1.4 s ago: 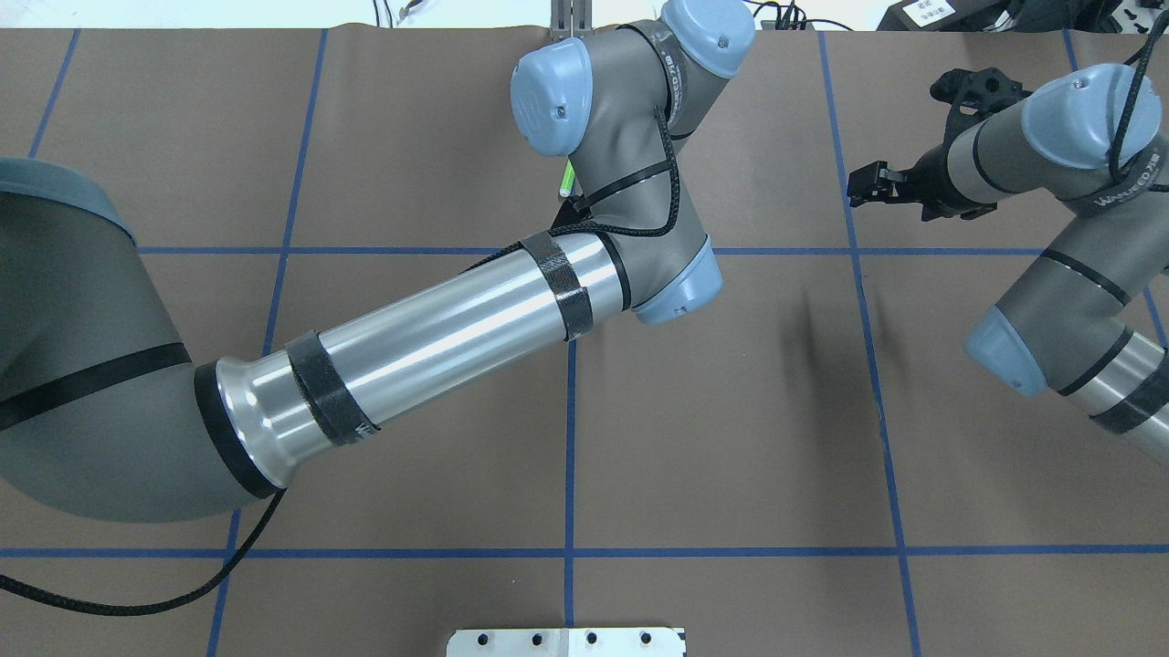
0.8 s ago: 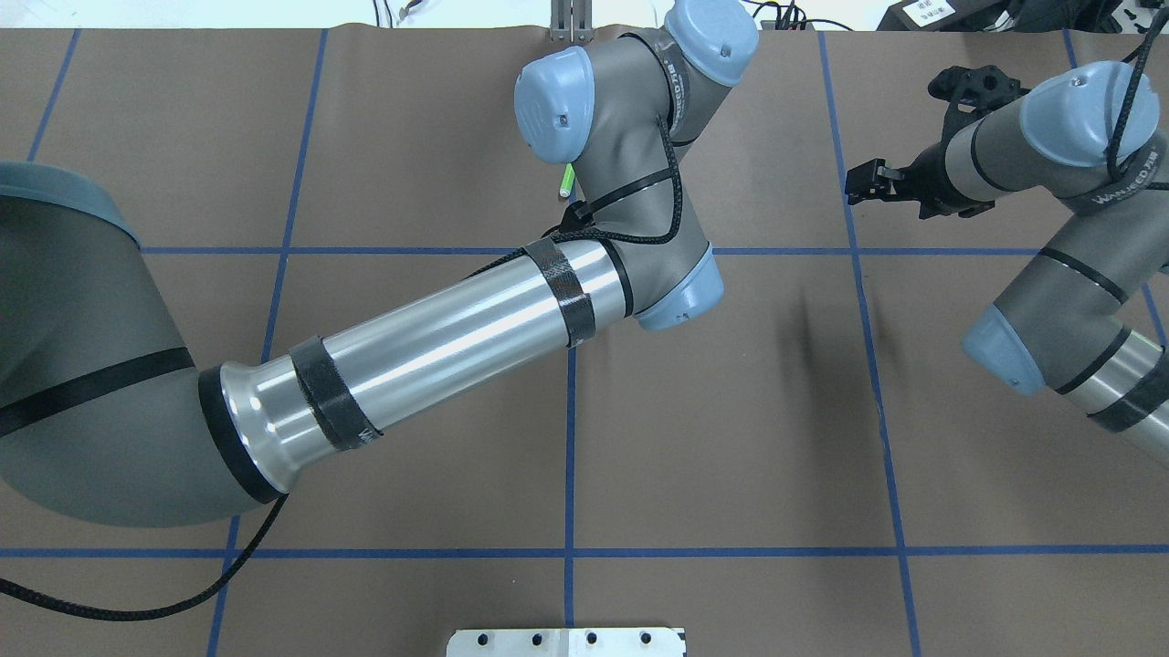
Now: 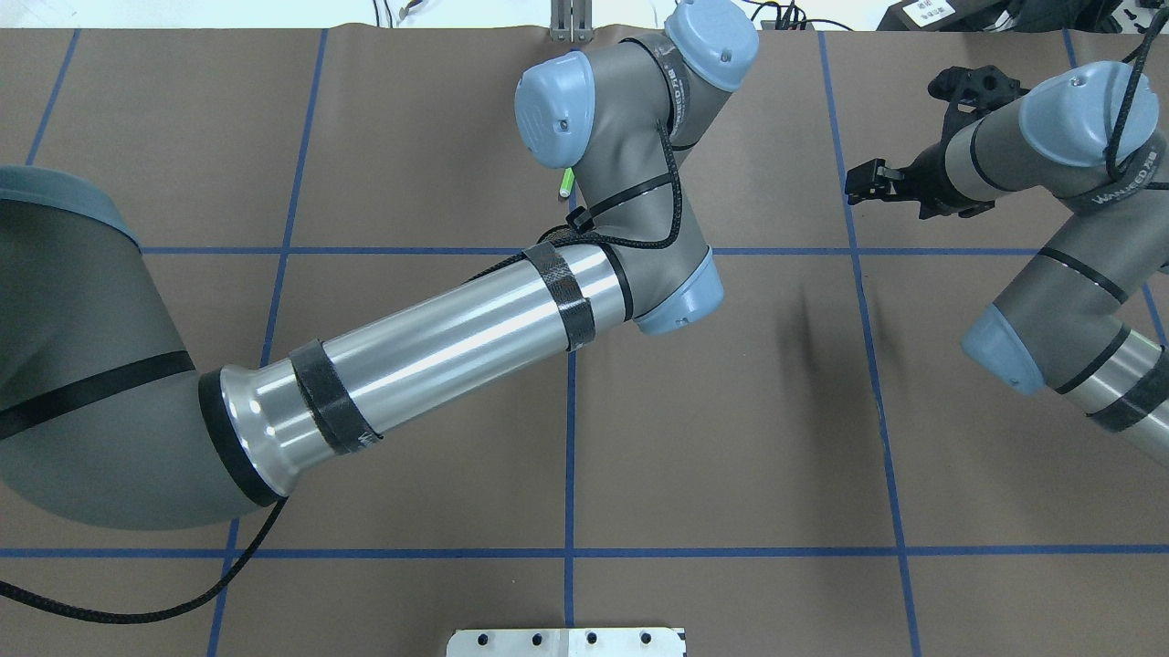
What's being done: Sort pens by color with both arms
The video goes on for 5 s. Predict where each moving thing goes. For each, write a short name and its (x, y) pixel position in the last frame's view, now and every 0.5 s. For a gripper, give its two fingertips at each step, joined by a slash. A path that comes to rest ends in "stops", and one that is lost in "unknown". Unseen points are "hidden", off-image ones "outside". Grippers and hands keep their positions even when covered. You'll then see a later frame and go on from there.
yellow pen: hidden hidden hidden hidden (511, 100) (509, 115) (506, 132) (510, 141) (515, 149) stops
robot's left gripper: (582, 245)/(598, 235) (588, 235)/(600, 228) (596, 205)/(607, 198) (587, 158)/(600, 150) (514, 101)/(526, 92) (475, 97)/(486, 89) (491, 127)/(501, 121) (504, 140)/(519, 130) (483, 146)/(543, 123) (323, 161)/(400, 165) (108, 168)/(187, 197)
robot's right gripper: (853, 199)/(918, 211) (851, 198)/(916, 211) (851, 199)/(916, 212) (838, 189)/(903, 202) (827, 177)/(893, 192) (828, 175)/(894, 192) (828, 177)/(894, 194) (829, 178)/(895, 194) (827, 178)/(892, 194) (856, 163)/(923, 176) (993, 148)/(1062, 147)

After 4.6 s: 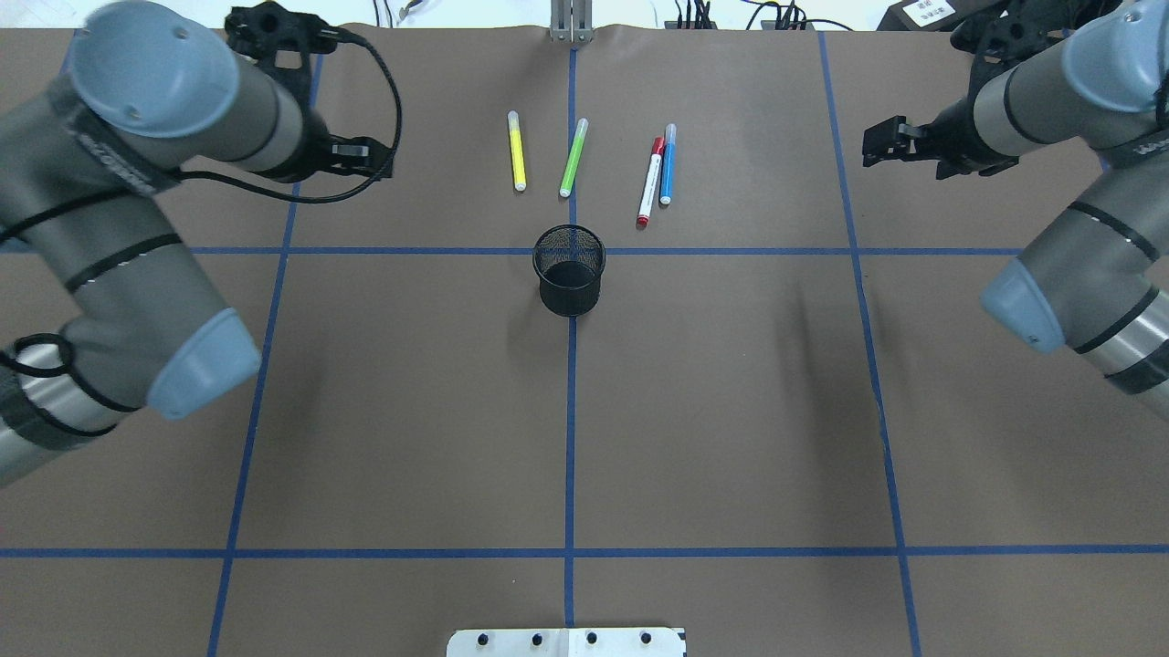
robot's left gripper: (296, 162)/(374, 170) (81, 170)/(158, 200) outside/(33, 247) outside outside outside outside outside outside outside outside
robot's right gripper: (868, 161)/(936, 172) (1014, 147)/(1084, 145) (1141, 168)/outside (1157, 198)/outside outside outside outside outside outside outside outside

